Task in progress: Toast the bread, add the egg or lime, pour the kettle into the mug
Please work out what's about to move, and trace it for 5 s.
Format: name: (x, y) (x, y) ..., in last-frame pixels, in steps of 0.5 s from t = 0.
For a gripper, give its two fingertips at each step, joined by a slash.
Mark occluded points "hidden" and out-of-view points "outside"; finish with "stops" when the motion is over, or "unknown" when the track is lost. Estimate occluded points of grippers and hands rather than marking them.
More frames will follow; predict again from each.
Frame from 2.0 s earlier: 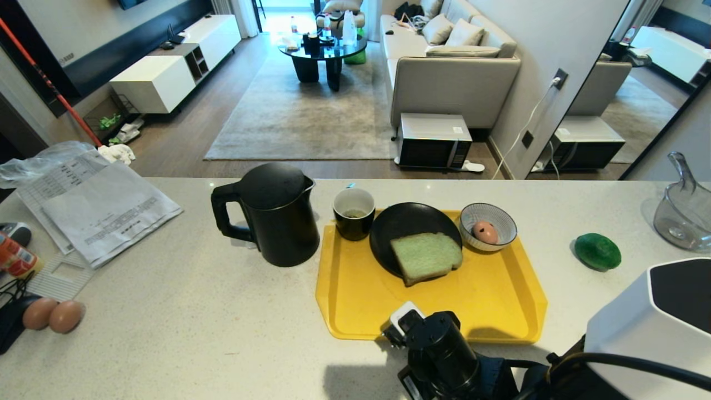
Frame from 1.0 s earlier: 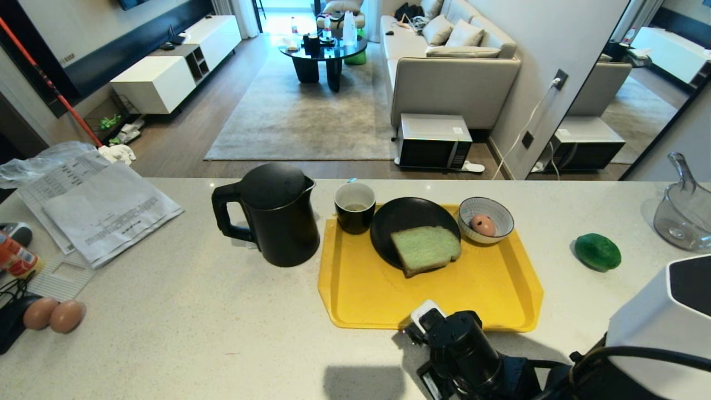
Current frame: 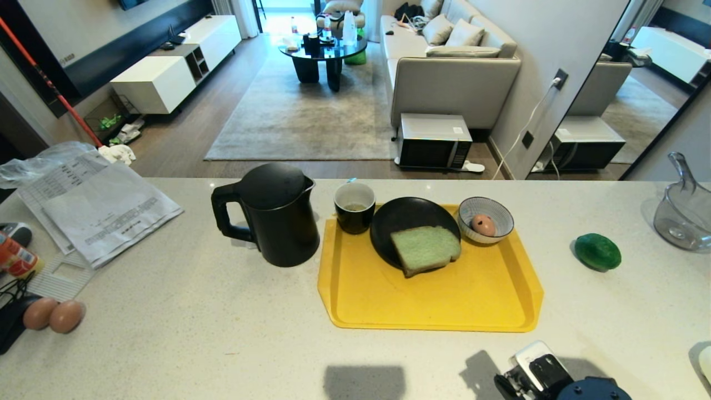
robot's right gripper: (496, 381)/(497, 380) (524, 330)/(525, 330) (625, 215)/(627, 215) outside outside outside outside outside outside outside outside

